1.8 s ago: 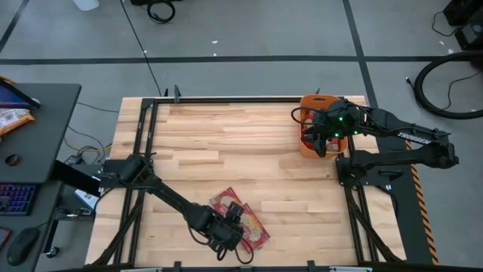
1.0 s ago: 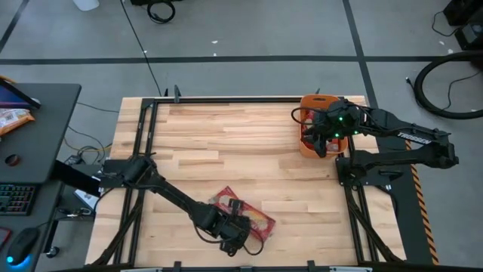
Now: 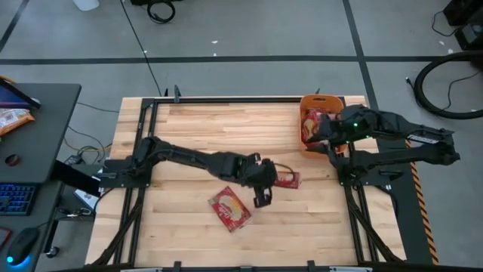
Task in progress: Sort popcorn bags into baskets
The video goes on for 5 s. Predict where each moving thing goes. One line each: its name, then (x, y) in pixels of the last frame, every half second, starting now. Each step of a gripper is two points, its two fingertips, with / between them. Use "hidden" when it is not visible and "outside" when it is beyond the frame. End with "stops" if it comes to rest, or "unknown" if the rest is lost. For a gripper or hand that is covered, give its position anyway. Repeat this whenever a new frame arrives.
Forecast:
red popcorn bag: (281, 179) (290, 160) (300, 151) (304, 150) (307, 143) (315, 133) (320, 129) stops
robot's left gripper: (269, 183)/(269, 183) (278, 163)/(278, 164) (281, 156)/(281, 156) (288, 154)/(288, 154) (287, 148)/(289, 153) (273, 160)/(277, 167) (273, 156)/(276, 163) (255, 169)/(258, 177) (241, 185)/(244, 193) (231, 196)/(233, 204) (229, 210)/(225, 219)
robot's right gripper: (305, 151)/(304, 144) (313, 163)/(309, 153) (313, 154)/(311, 141) (311, 152)/(310, 143) (314, 154)/(314, 152) (330, 126)/(330, 125) (333, 116)/(333, 115) (325, 138)/(326, 134) (326, 140)/(330, 133) (308, 144)/(311, 138) (304, 151)/(307, 145)

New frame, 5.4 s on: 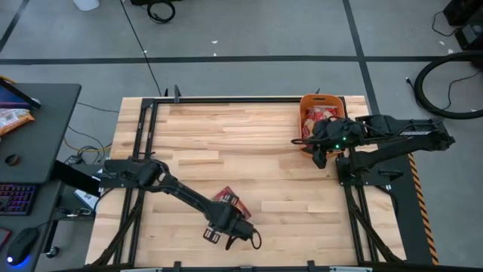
red popcorn bag: (230, 209) (226, 207) (229, 201) (231, 195) (233, 190) (249, 181) (264, 173) (274, 165) (277, 163) (280, 162) (293, 149)
robot's left gripper: (223, 213)/(220, 220) (214, 207)/(210, 214) (213, 207)/(211, 212) (215, 213)/(215, 213) (224, 197)/(224, 197) (246, 181)/(246, 181) (253, 179)/(253, 179) (264, 171)/(264, 171) (266, 170)/(266, 170) (268, 168)/(269, 169) (253, 159)/(254, 163)
robot's right gripper: (301, 150)/(303, 143) (301, 150)/(303, 144) (301, 150)/(303, 144) (300, 150)/(302, 143) (298, 150)/(299, 143) (293, 161)/(293, 152) (285, 175)/(282, 166) (283, 165)/(281, 155) (285, 164)/(283, 156) (286, 164)/(285, 162) (298, 149)/(298, 147)

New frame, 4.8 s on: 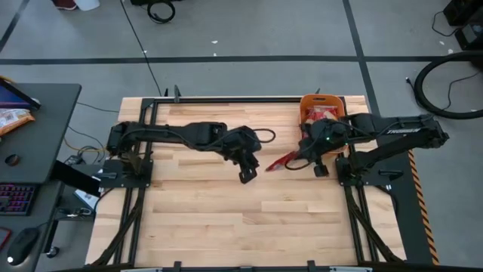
red popcorn bag: (283, 161) (309, 132) (320, 127) (322, 128) (323, 129) (324, 129) stops
robot's left gripper: (258, 163)/(259, 167) (247, 155)/(249, 158) (243, 157)/(244, 160) (238, 161)/(239, 165) (229, 158)/(229, 161) (217, 154)/(218, 157) (210, 150)/(211, 153) (209, 146)/(209, 147) (209, 143)/(209, 143) stops
robot's right gripper: (292, 161)/(292, 159) (310, 125)/(311, 123) (326, 116)/(327, 114) (329, 114)/(330, 112) (329, 113)/(330, 111) (325, 124)/(326, 122) (324, 135)/(326, 130) (329, 138)/(332, 130) (307, 139)/(309, 134) (308, 139)/(310, 133) (314, 140)/(315, 133)

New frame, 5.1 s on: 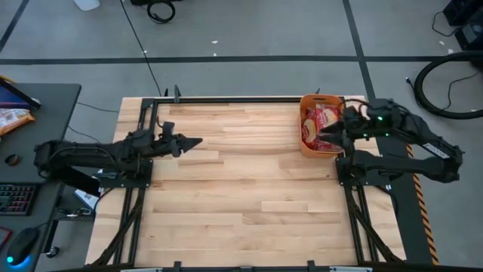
robot's left gripper: (203, 139)/(203, 140) (198, 139)/(198, 139) (196, 140)/(196, 140) (196, 142)/(196, 142) (194, 152)/(194, 152) stops
robot's right gripper: (318, 139)/(318, 132) (313, 137)/(313, 134) (311, 139)/(310, 137) (304, 139)/(304, 137) (301, 136)/(302, 133) (300, 139)/(302, 132) stops

